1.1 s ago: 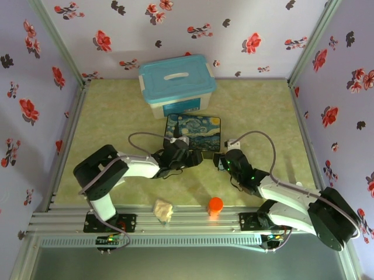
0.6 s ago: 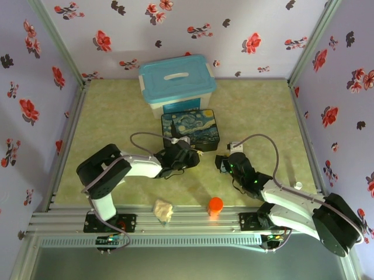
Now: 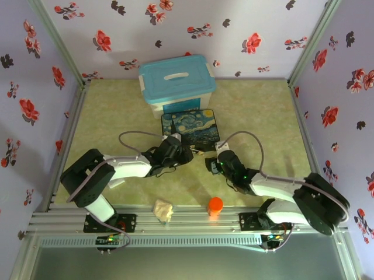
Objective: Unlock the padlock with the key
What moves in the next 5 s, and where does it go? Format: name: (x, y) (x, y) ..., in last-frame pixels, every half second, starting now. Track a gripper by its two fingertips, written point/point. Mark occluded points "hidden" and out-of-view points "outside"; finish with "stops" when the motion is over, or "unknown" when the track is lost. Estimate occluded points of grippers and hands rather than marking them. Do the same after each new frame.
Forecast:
Starry Night tin box: (191, 131) (189, 131) (189, 131) (188, 130) (186, 128) (189, 130) (192, 127) (196, 125) (200, 124) stops
brass padlock: (197, 152) (195, 151) (194, 151) (194, 150) (191, 151) (191, 153) (195, 151) (201, 149) (204, 147) (205, 147) hidden
robot's left gripper: (187, 156)/(191, 154) (182, 155)/(185, 154) (178, 156)/(183, 155) (169, 140)/(175, 139) (159, 137)/(166, 135) (164, 127)/(172, 126) (166, 126)/(174, 125) (171, 129)/(177, 128) (176, 131)/(181, 130) (188, 126)/(196, 128) (189, 132)/(198, 138)
robot's right gripper: (209, 158)/(216, 155) (194, 154)/(201, 150) (190, 157)/(196, 154) (196, 155)/(206, 149) (194, 150)/(197, 148) (194, 157)/(195, 156) (196, 156)/(198, 156) (203, 153)/(204, 154) (202, 153)/(204, 153) (204, 150)/(205, 151) (205, 147)/(206, 148)

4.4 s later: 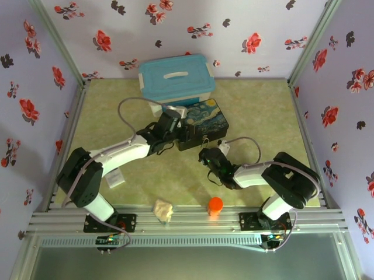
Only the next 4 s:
Starry Night tin box: (200, 124) (199, 123) (198, 122) (196, 122) (189, 124) (185, 124) (182, 124) stops
brass padlock: (205, 147) hidden hidden hidden (217, 142) (223, 149) (231, 158) (234, 162) (234, 162)
robot's left gripper: (184, 128)/(192, 129) (189, 132)/(198, 137) (189, 132)/(197, 138) (186, 135)/(193, 140) (176, 134)/(185, 141) (165, 130)/(176, 137) (154, 125)/(168, 129) (116, 128)/(137, 125) (95, 138)/(116, 133)
robot's right gripper: (203, 151)/(205, 152) (205, 147)/(206, 148) (204, 142)/(205, 143) (218, 130)/(219, 131) (214, 136)/(215, 137) (226, 160)/(228, 160) (231, 166)/(238, 167) (235, 145)/(252, 146) (258, 139)/(278, 145)

